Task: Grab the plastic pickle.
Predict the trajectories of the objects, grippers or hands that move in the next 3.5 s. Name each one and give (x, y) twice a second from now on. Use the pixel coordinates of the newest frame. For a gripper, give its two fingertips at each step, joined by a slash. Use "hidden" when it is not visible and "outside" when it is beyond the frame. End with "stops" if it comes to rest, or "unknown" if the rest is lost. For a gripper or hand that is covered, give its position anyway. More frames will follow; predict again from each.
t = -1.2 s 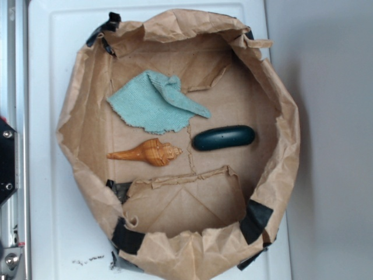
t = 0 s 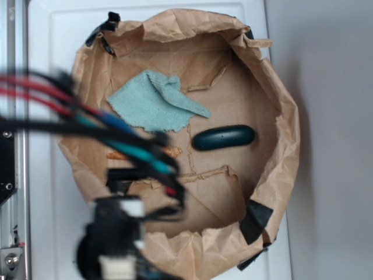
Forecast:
dark green plastic pickle: (224, 138) hidden (224, 138) (224, 138) hidden hidden (224, 148) (218, 150)
black robot gripper: (127, 182)/(121, 261) (204, 123)/(195, 208) (221, 99)/(213, 179) (223, 93)/(214, 168) (225, 98)/(217, 168) (227, 105)/(221, 167) (225, 130)/(220, 166) (220, 137)/(216, 166)

